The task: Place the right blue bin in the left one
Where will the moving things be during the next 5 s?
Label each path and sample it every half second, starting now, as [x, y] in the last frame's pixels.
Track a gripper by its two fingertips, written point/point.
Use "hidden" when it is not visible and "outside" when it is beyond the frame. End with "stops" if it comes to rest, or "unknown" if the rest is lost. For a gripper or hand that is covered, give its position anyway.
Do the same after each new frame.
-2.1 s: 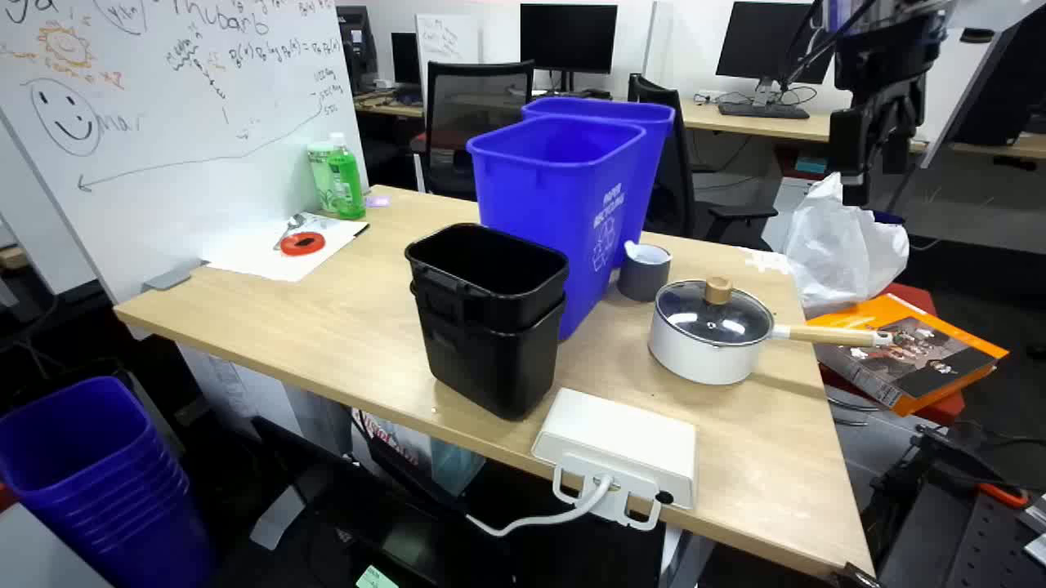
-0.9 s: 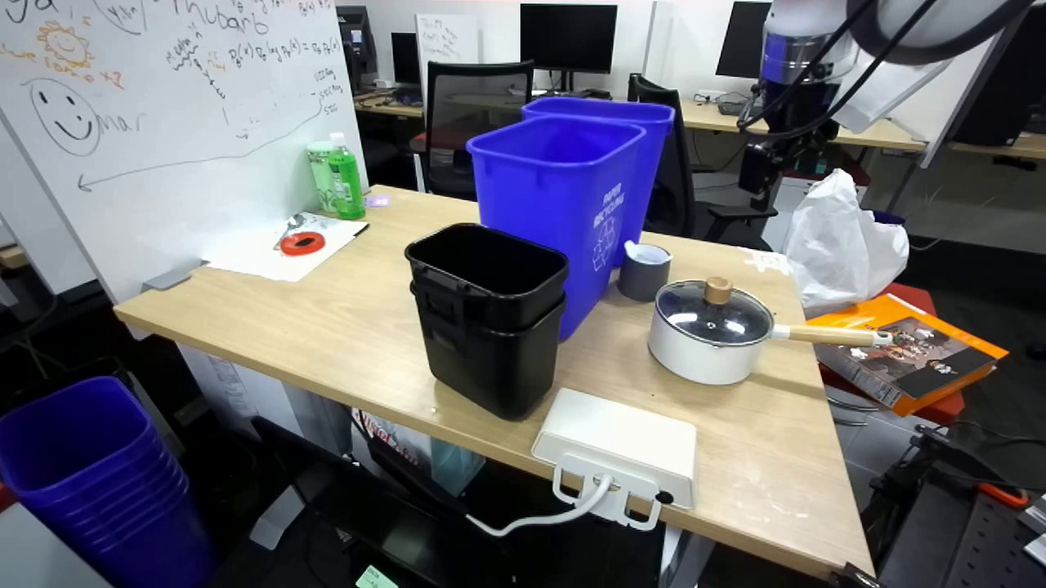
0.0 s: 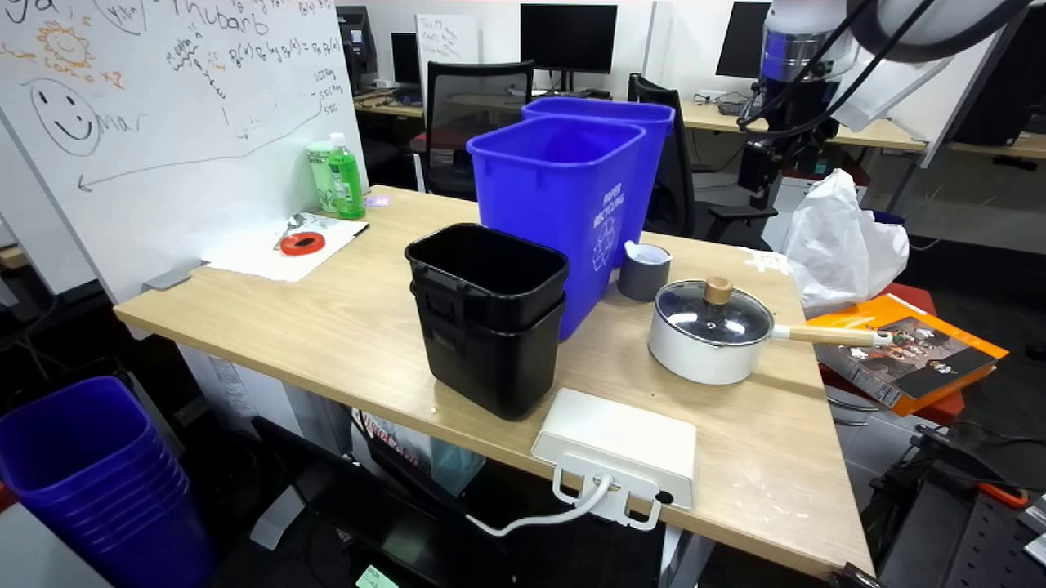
gripper: [802, 172]/[760, 205] [792, 112]/[740, 134] [790, 106]/[733, 123] [791, 103]/[735, 119] [787, 96]/[729, 103] [756, 117]/[706, 107] [755, 117]/[706, 107] [725, 114]/[683, 94] [698, 130]/[666, 104] [690, 137]/[664, 116] [672, 142]/[663, 135]

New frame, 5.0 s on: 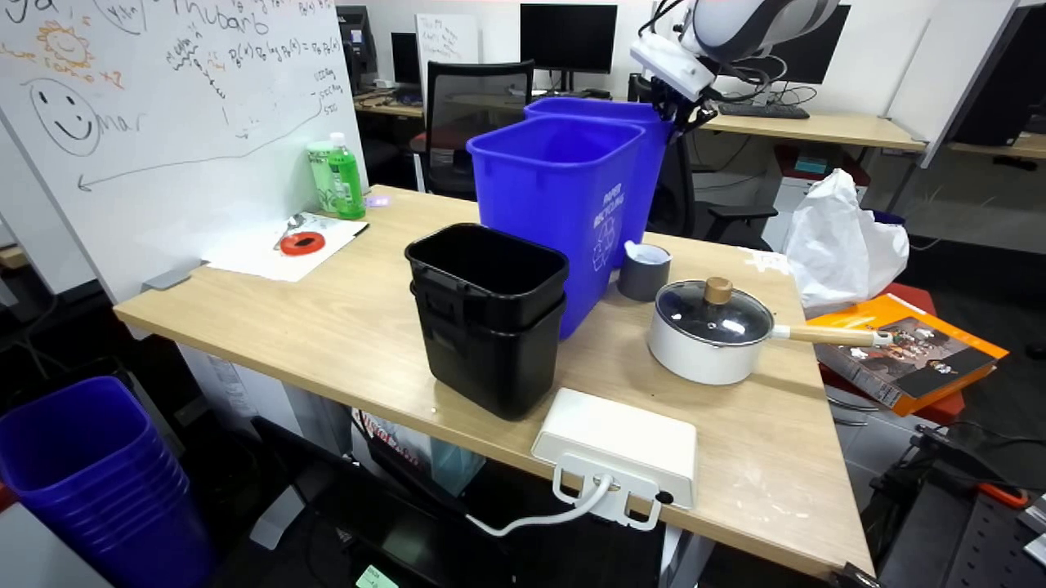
blue recycling bin: [595, 183] [600, 179] [602, 169] [579, 130] [556, 90] [539, 59] [533, 45] [527, 31] [522, 20] [519, 13] [487, 3]
gripper: [672, 142]/[663, 135] [675, 143]/[671, 140] [680, 137]/[676, 134] [670, 116]/[665, 113] [636, 72]/[632, 69] [620, 16]/[616, 12] outside outside outside outside outside

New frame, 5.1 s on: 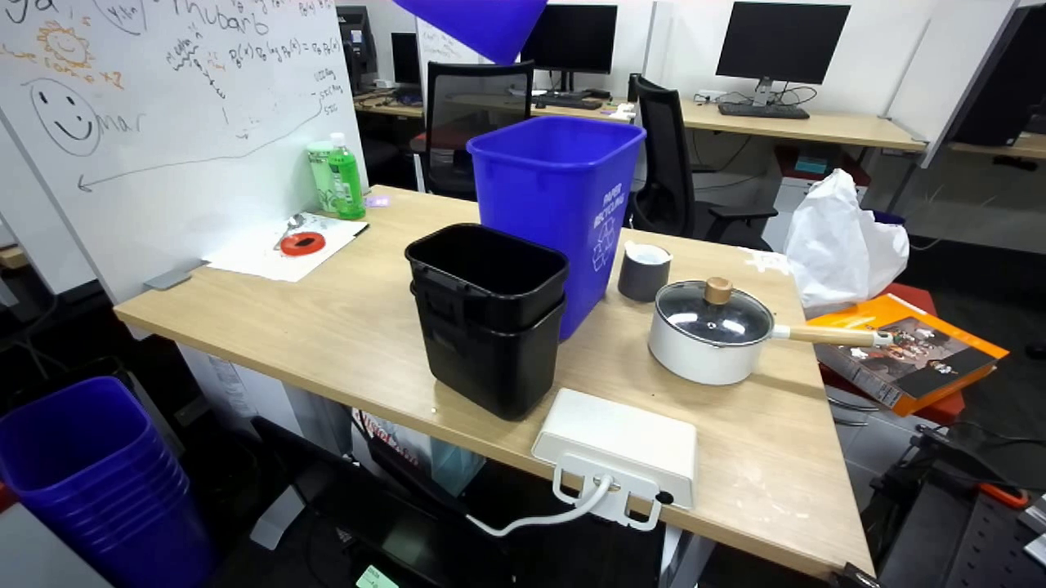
blue recycling bin: [482, 2] [487, 1] [489, 3] [490, 3] [492, 0] [518, 1] [541, 7] [545, 8] [564, 18] [555, 18] [563, 25]

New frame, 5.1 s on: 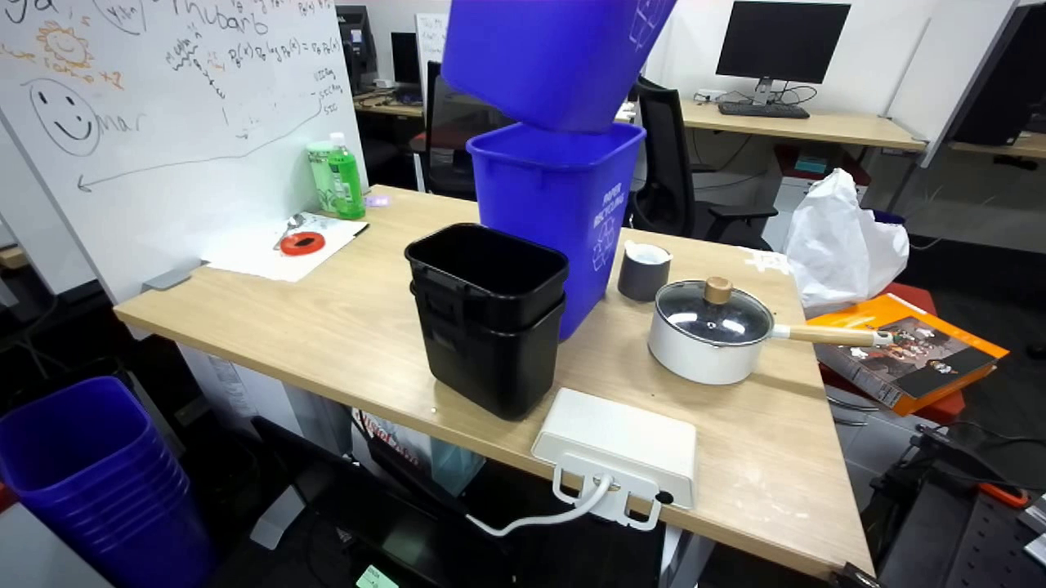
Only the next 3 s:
blue recycling bin: [564, 26] [587, 43] [589, 49] [595, 70] [574, 109] [570, 123] [570, 124]

